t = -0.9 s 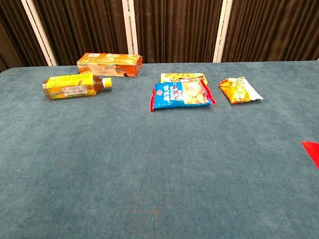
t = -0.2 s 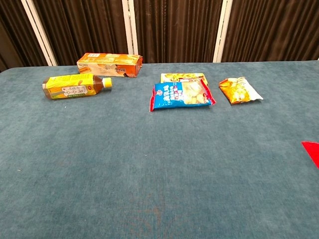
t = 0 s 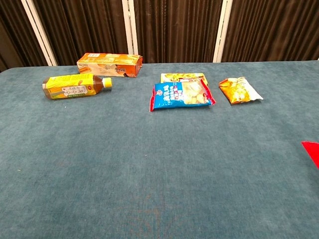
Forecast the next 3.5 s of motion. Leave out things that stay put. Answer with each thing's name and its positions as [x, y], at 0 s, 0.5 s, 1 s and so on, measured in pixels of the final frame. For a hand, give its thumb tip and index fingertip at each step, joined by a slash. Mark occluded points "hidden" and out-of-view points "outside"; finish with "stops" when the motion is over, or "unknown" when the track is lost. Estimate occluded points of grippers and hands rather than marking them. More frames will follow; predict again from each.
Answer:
red paper strip with white backing: [314, 152] [314, 152] [314, 152] [314, 152] [314, 152] [314, 152] [312, 145] [295, 117]
right robot hand: outside [318, 172]/[316, 165] [318, 165]/[317, 154] [318, 169]/[312, 159] [318, 169]/[318, 163] [318, 166]/[318, 164] [318, 145]/[318, 144] [309, 112]/[307, 112]

